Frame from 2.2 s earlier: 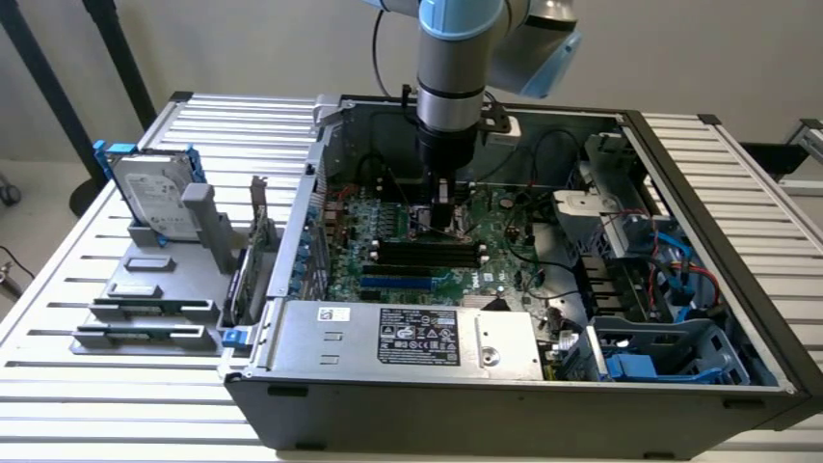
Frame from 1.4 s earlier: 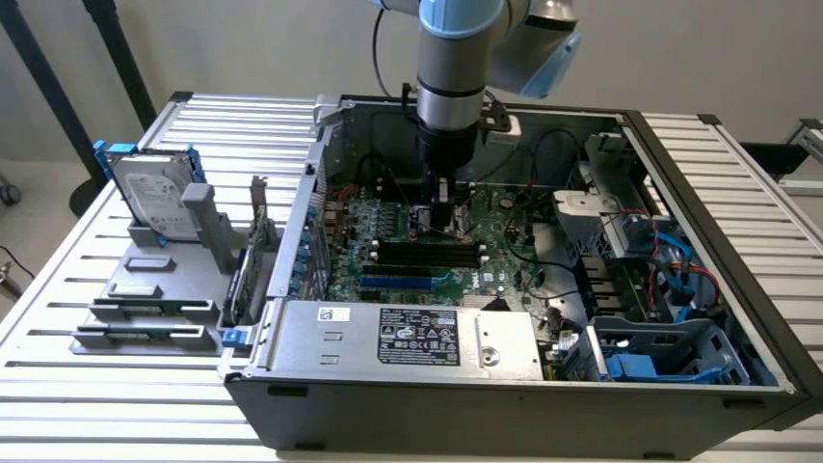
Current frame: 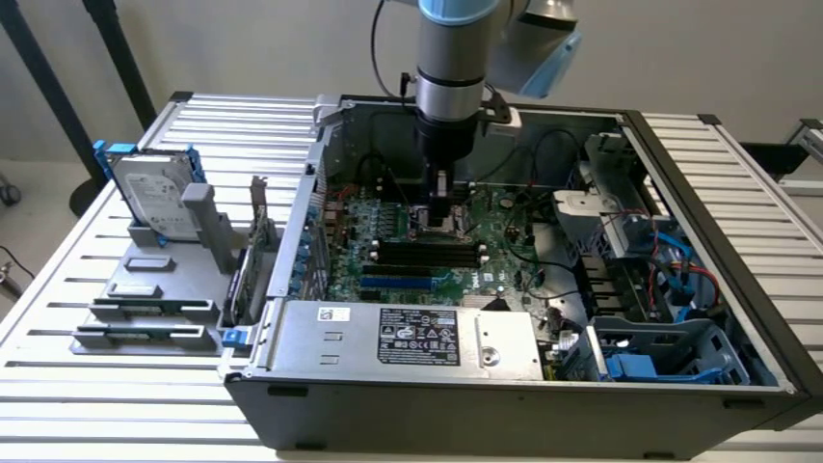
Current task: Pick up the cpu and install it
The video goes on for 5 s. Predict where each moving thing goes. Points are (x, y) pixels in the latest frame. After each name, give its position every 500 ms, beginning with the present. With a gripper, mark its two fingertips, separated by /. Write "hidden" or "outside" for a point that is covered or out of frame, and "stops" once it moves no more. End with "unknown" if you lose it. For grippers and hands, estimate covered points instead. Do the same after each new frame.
gripper: (435, 227)/(434, 208) (429, 222)/(429, 212) (418, 218)/(418, 218) (409, 218)/(409, 218) (408, 218)/(408, 218) (408, 218)/(408, 218) (408, 218)/(408, 218) (413, 217)/(413, 216) (426, 212)/(426, 211) (441, 207)/(441, 206) (458, 200)/(458, 200)

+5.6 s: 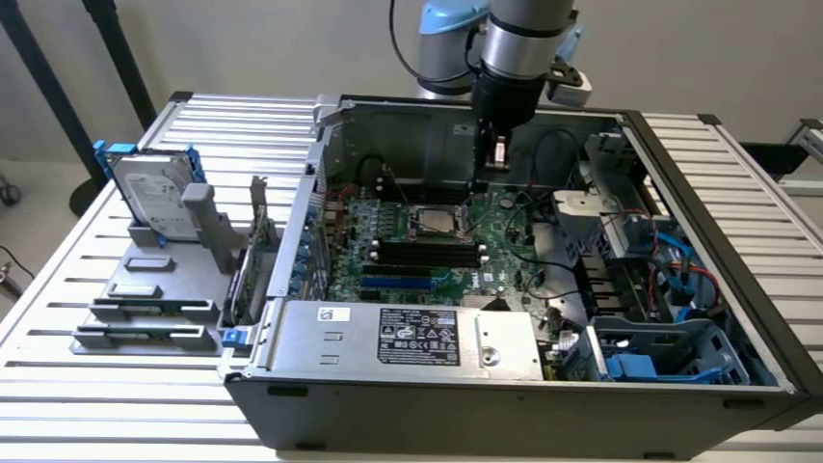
gripper: (478, 193)/(478, 193) (495, 190)/(495, 189) (506, 190)/(506, 190) (506, 195)/(506, 195) (505, 200)/(505, 200) (500, 205)/(500, 204) (492, 205)/(492, 205) (486, 207)/(486, 206) (482, 208)/(482, 208) (477, 209)/(477, 209) (469, 209)/(469, 209)

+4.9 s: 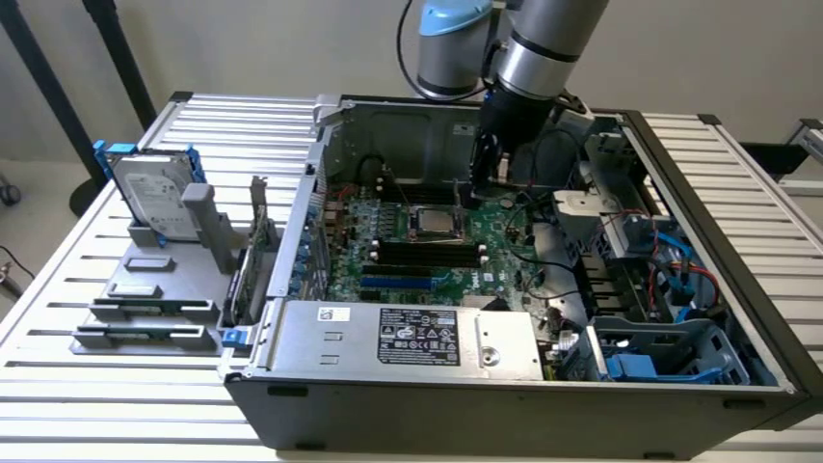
metal CPU socket lever: (458, 195) (455, 196) (453, 197) (450, 198) (447, 199) (443, 201) (440, 203) stops
gripper: (471, 209)/(471, 209) (462, 208)/(462, 208) (455, 208)/(455, 208) (448, 208)/(448, 208) (439, 209)/(439, 209) (428, 211)/(428, 211) (416, 215)/(416, 214) (414, 218)/(414, 218) stops

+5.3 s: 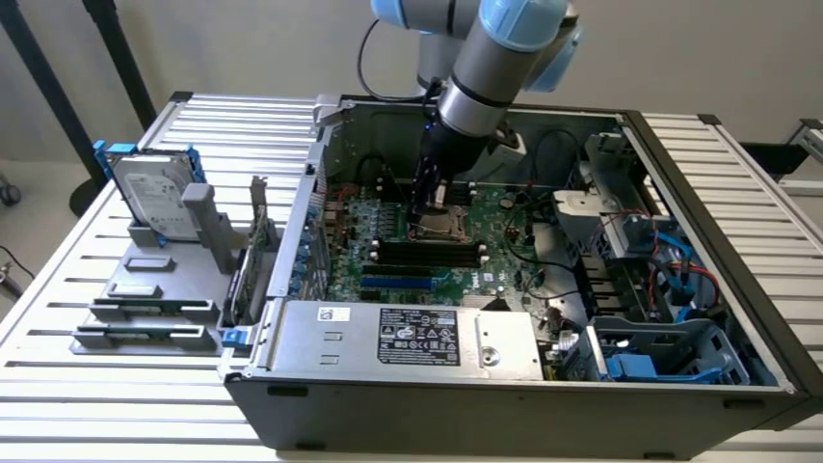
gripper: (413, 222)/(413, 222) (413, 221)/(413, 221) (414, 214)/(414, 214) (410, 210)/(410, 210) (398, 212)/(398, 211) (385, 212)/(385, 212) (376, 210)/(376, 209) stops

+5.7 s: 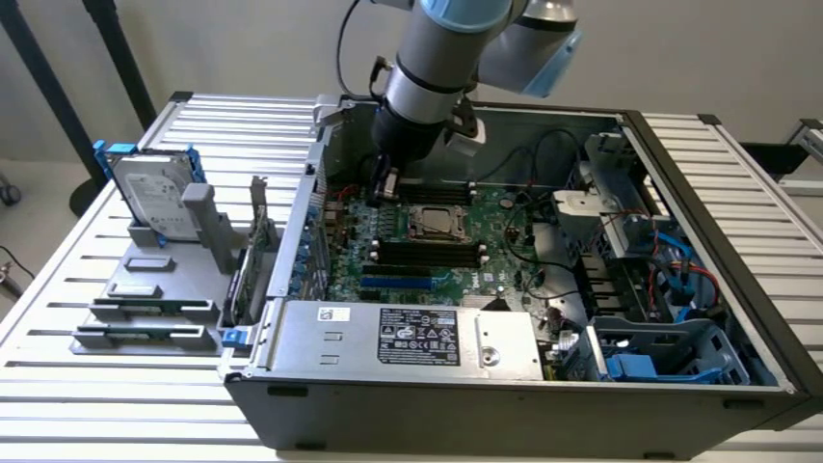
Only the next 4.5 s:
gripper: (374, 208)/(375, 207) (375, 206)/(376, 205) (376, 201)/(376, 201) (377, 196)/(377, 196) (379, 192)/(379, 191) (381, 190)/(381, 190) (382, 189)/(382, 189) (380, 189)/(380, 189) (379, 185)/(379, 185) (379, 178)/(380, 178)

